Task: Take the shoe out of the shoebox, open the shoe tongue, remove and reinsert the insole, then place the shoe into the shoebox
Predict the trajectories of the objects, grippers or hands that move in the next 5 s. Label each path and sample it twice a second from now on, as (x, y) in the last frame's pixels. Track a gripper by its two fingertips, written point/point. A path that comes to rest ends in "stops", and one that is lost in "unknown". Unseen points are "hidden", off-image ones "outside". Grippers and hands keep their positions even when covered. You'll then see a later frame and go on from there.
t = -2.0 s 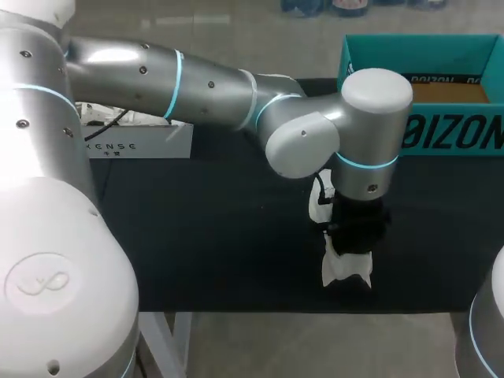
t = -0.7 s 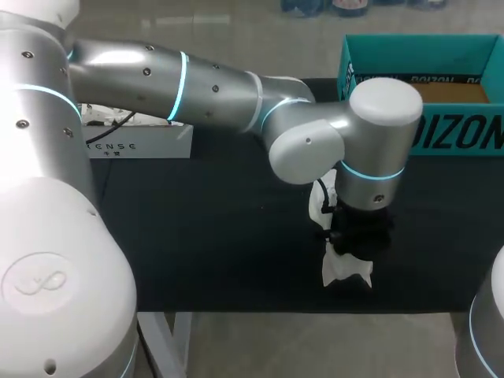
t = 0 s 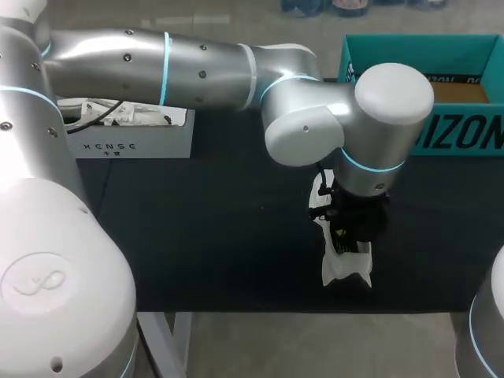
robot's left gripper: (339, 231)/(339, 231) (351, 228)/(342, 231) (356, 230)/(320, 243) (363, 214)/(324, 229) (340, 193)/(315, 203) (337, 207)/(337, 207) (319, 227)/(319, 227) (332, 223)/(313, 242) (328, 227)/(312, 259) (327, 237)/(333, 273) (326, 238)/(337, 274)

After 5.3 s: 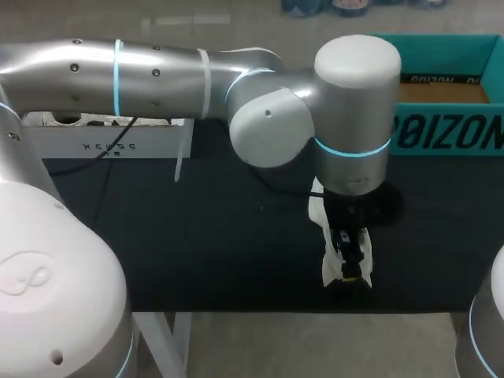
white sneaker with black logo: (343, 227) (343, 227) (343, 227) (343, 227) (343, 227) (343, 225) (340, 221) (329, 214) (308, 205) (287, 196) (264, 179)
robot's left gripper: (338, 241)/(349, 278) (351, 252)/(362, 289) (349, 253)/(360, 289) (349, 251)/(359, 287) (350, 251)/(360, 286) (354, 264)/(357, 274) (353, 267)/(355, 272) (334, 263)/(334, 268) (269, 243)/(267, 248) (247, 236)/(246, 240) (244, 236)/(243, 240)

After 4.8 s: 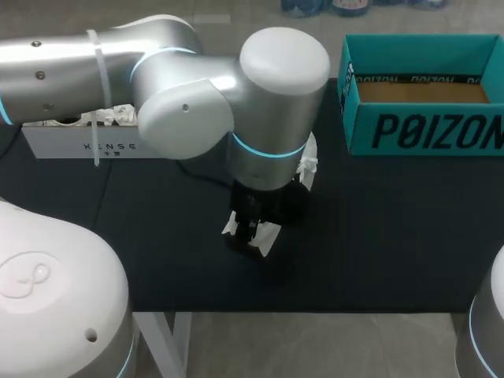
white sneaker with black logo: (274, 191) (248, 163) (222, 135) (201, 114) (188, 105) (187, 103) (170, 94) (146, 78) (123, 61) (107, 59) (98, 60)
robot's left gripper: (244, 235)/(243, 240) (230, 218)/(228, 223) (188, 167)/(185, 170) (135, 130)/(131, 133) (127, 122)/(123, 124) (127, 122)/(123, 124) (110, 107)/(105, 109) (77, 77)/(72, 79) (56, 61)/(51, 62) (35, 49)/(31, 50) (36, 58)/(32, 59)

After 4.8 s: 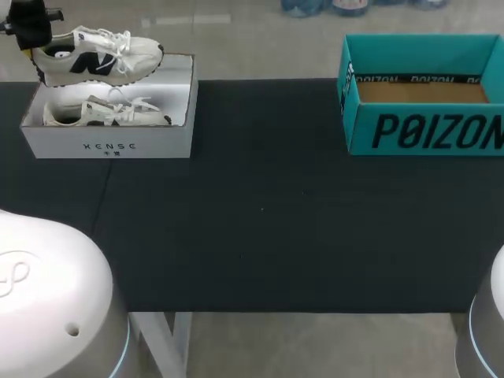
white sneaker with black logo: (98, 58) (99, 64) (113, 82) (116, 86) (119, 89) (122, 93) stops
robot's left gripper: (34, 53)/(30, 54) (40, 60)/(36, 61) (56, 76)/(52, 77) (66, 86)/(62, 87) (73, 86)/(60, 88) (73, 74)/(39, 81) (73, 75)/(37, 83) (63, 93)/(24, 98) (63, 107)/(25, 113) (65, 111)/(28, 118) (64, 113)/(33, 119)

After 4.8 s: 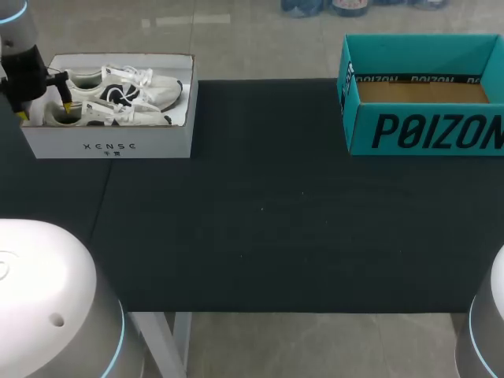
white sneaker with black logo: (108, 123) (108, 123) (108, 123) (107, 115) (105, 101) (104, 87) (108, 63) (126, 58) (199, 88) (263, 145) (303, 193)
robot's left gripper: (65, 112)/(29, 118) (62, 114)/(37, 118) (58, 113)/(42, 115) (50, 114)/(46, 115) (46, 105)/(43, 106) (41, 77)/(38, 77) (42, 47)/(38, 48) (50, 37)/(46, 37) (129, 70)/(125, 70) (207, 128)/(203, 128) (240, 178)/(236, 178)

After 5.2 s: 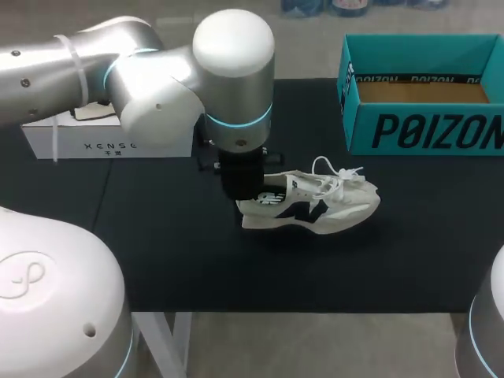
white sneaker with black logo: (307, 202) (304, 217) stops
robot's left gripper: (244, 187)/(240, 188) (243, 203)/(239, 204) (241, 211)/(238, 211) (252, 199)/(222, 206) (220, 180)/(186, 205) (194, 187)/(170, 222) (186, 186)/(168, 224) (185, 187)/(168, 227) (192, 208)/(181, 248) (178, 211)/(170, 248) (189, 210)/(182, 247)

